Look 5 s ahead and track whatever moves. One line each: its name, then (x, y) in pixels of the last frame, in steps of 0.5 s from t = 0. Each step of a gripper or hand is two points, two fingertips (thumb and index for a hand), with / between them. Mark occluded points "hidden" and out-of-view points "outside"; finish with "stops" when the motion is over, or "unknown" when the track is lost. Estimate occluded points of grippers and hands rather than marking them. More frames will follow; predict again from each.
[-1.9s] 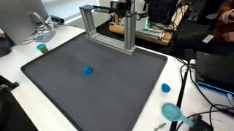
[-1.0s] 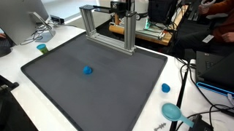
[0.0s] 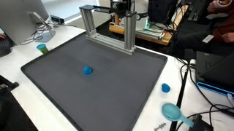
human hand on the left: (214, 3)/(209, 7) (214, 4)/(209, 8) (214, 5)/(209, 9) (215, 5)/(209, 9) (217, 5)/(211, 9) (219, 5)/(213, 9) (220, 5)/(215, 9) stops
gripper: outside/(123, 1) outside/(122, 1) (110, 2)/(122, 3) (111, 4)/(121, 6) (112, 5)/(121, 7) (113, 7)/(120, 8) (113, 8)/(120, 10) (113, 8)/(120, 10) (112, 6)/(122, 8) stops

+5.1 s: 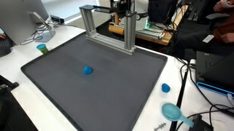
wooden roller with black grip: (117, 20) (117, 20) (118, 20) (118, 20) (117, 20) (113, 21) (106, 23) (99, 25) (89, 33) (76, 45) (81, 52)
human hand on the left: (220, 4)/(215, 7) (220, 5)/(215, 8) (220, 4)/(214, 8) (219, 5)/(214, 9) (217, 6)/(211, 11) (212, 10)/(206, 14) (209, 13)/(203, 17) (206, 16)/(200, 19) (203, 20)/(199, 23) (203, 24)/(199, 27) (213, 9)/(208, 13)
gripper: (112, 7)/(120, 8) (113, 8)/(120, 9) (114, 7)/(124, 9) (115, 8)/(121, 9) (114, 8)/(120, 9) (111, 7)/(118, 8) (101, 6)/(109, 7) (98, 8)/(105, 9) (81, 15)/(87, 18) (70, 29)/(73, 33) (75, 36)/(78, 40)

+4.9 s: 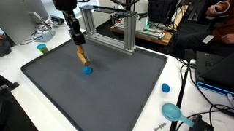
wooden roller with black grip: (81, 51) (83, 56) (83, 58) (84, 60) (84, 61) (84, 62) stops
human hand on the left: (213, 8)/(208, 12) (213, 12)/(208, 16) (213, 16)/(208, 20) (213, 20)/(208, 24) (214, 19)/(209, 22) (216, 3)/(211, 7) (217, 10)/(212, 14) (218, 16)/(213, 19) (216, 17)/(211, 21) stops
gripper: (75, 36)/(78, 40) (77, 41)/(80, 45) (78, 46)/(81, 50) (78, 47)/(81, 51) (79, 48)/(82, 52) (79, 49)/(82, 53) (79, 49)/(82, 54) (79, 50)/(82, 54) stops

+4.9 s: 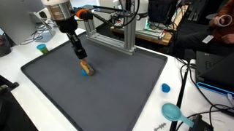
wooden roller with black grip: (84, 63) (84, 64) (83, 65) (82, 65) (80, 66) (75, 68) (71, 69) (73, 66) (83, 61) (83, 63) (81, 65)
human hand on the left: (216, 18)/(211, 22) (215, 19)/(210, 23) (211, 19)/(206, 22) (209, 18)/(204, 22) (207, 18)/(202, 21) (206, 16)/(201, 19) (207, 13)/(201, 17) outside outside (223, 0)/(219, 2) (220, 4)/(215, 7)
gripper: (78, 51)/(81, 55) (78, 52)/(81, 56) (78, 52)/(80, 56) (77, 53)/(79, 57) (76, 53)/(77, 58) (73, 54)/(74, 58) (61, 60)/(61, 64) (67, 52)/(70, 56) (76, 46)/(81, 50) (79, 51)/(84, 54) (78, 53)/(83, 56)

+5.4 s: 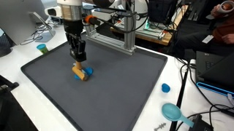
wooden roller with black grip: (79, 67) (78, 67) (78, 68) (75, 69) (73, 70) (71, 72) (67, 73) (80, 57) (92, 36) (92, 33) (87, 37)
human hand on the left: (218, 7)/(212, 11) (215, 12)/(210, 15) (212, 16)/(207, 19) (211, 16)/(206, 20) (210, 16)/(205, 20) (209, 16)/(204, 20) outside outside outside (219, 1)/(215, 2) (219, 1)/(214, 3)
gripper: (75, 54)/(80, 58) (74, 55)/(78, 58) (72, 55)/(76, 59) (71, 56)/(74, 60) (69, 57)/(71, 61) (66, 58)/(67, 62) (62, 61)/(65, 66) (73, 43)/(80, 45) (83, 24)/(92, 24) (83, 25)/(91, 24) (78, 31)/(87, 29)

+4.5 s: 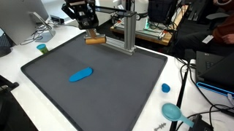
wooden roller with black grip: (93, 33) (87, 37) (82, 41) (77, 46) (76, 54) (77, 60) (79, 62) (80, 63) (81, 64) (81, 65) (82, 66)
human hand on the left: (219, 1)/(215, 2) (219, 1)/(214, 3) (218, 2)/(213, 5) (217, 3)/(212, 6) (218, 4)/(213, 8) (220, 2)/(216, 5) (218, 3)/(213, 7) (219, 6)/(214, 10) (221, 8)/(216, 12) (223, 10)/(218, 14) (223, 11)/(218, 15)
gripper: (83, 24)/(92, 24) (78, 31)/(87, 29) (70, 32)/(79, 29) (69, 36)/(77, 32) (66, 48)/(75, 44) (69, 53)/(77, 50) (72, 55)/(80, 51) (73, 57)/(81, 53) (73, 57)/(81, 54) (74, 58)/(81, 54) (75, 59)/(82, 55)

